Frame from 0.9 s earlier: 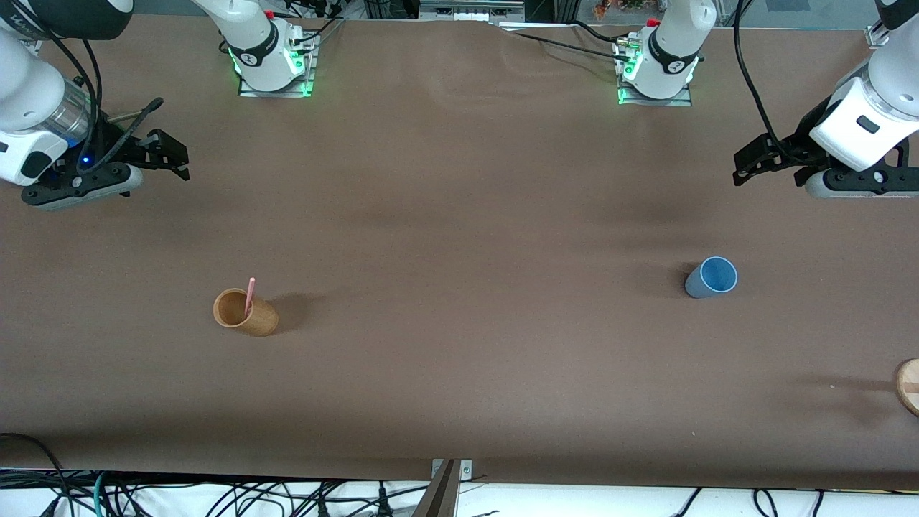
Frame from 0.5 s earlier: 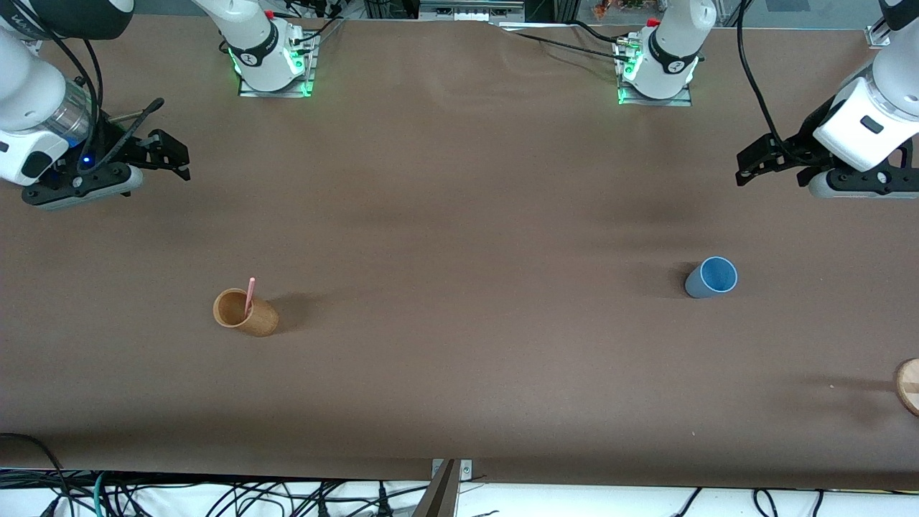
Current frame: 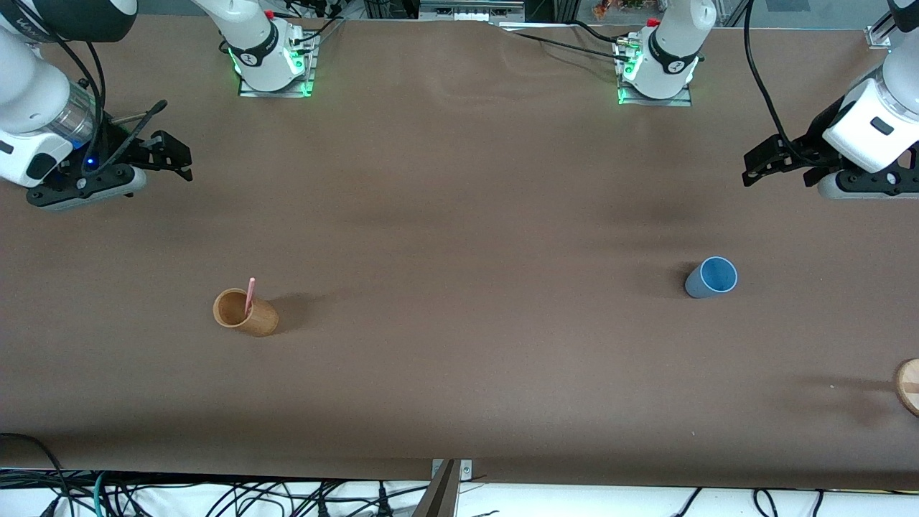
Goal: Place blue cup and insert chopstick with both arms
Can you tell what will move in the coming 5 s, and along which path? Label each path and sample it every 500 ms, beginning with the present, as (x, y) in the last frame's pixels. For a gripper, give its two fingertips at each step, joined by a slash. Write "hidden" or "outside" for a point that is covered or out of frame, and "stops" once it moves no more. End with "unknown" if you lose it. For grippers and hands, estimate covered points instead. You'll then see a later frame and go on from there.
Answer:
blue cup: (711, 277) (711, 277) (711, 277) (711, 277) (711, 277) (711, 277) (711, 277) (712, 276) (683, 271) (584, 254) (507, 236)
robot's left gripper: (747, 180)/(803, 180) (742, 184)/(797, 185) (730, 198)/(783, 199) (740, 203)/(795, 206) (744, 225)/(798, 233) (733, 273)/(776, 289) (714, 276)/(750, 296) (727, 284)/(736, 290) (708, 284)/(710, 285) (601, 259)/(603, 260) (512, 230)/(514, 230)
robot's right gripper: (132, 192)/(187, 178) (139, 200)/(193, 185) (148, 212)/(199, 196) (188, 255)/(232, 229) (216, 290)/(246, 254) (227, 310)/(252, 273) (238, 317)/(258, 283) (240, 316)/(256, 291) (244, 311)/(252, 298) stops

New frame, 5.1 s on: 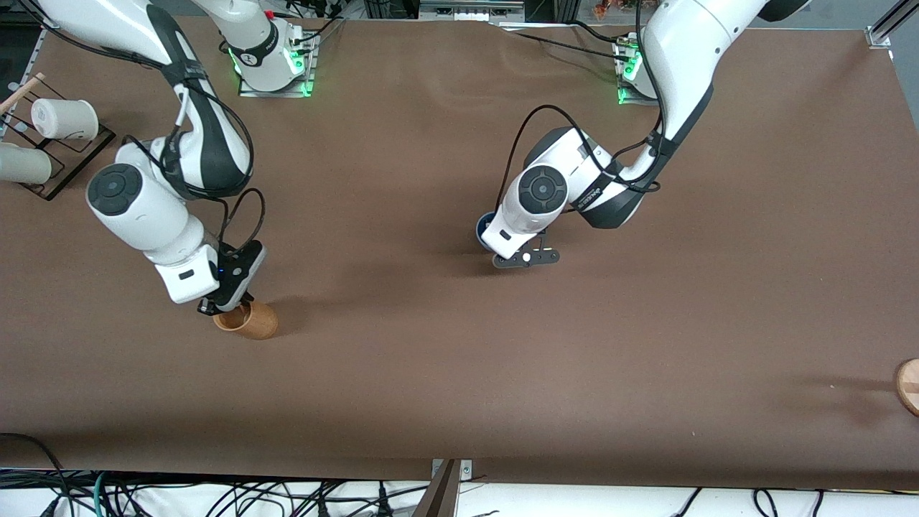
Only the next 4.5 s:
pink chopstick: (241, 299) (238, 286) (310, 248) (415, 207) (487, 205) (500, 216) (503, 229) (504, 238) stops
robot's left gripper: (508, 230)/(513, 230) (509, 230)/(541, 227) (607, 214)/(656, 219) (709, 208)/(765, 216) (736, 187)/(793, 192) (754, 177)/(811, 181) stops
robot's right gripper: (244, 304)/(246, 301) (236, 288)/(239, 284) (312, 254)/(316, 250) (419, 209)/(423, 206) (492, 206)/(496, 203) (510, 210)/(513, 208) (490, 224)/(515, 211) (374, 239)/(424, 225) (247, 241)/(299, 227) (176, 212)/(229, 199)

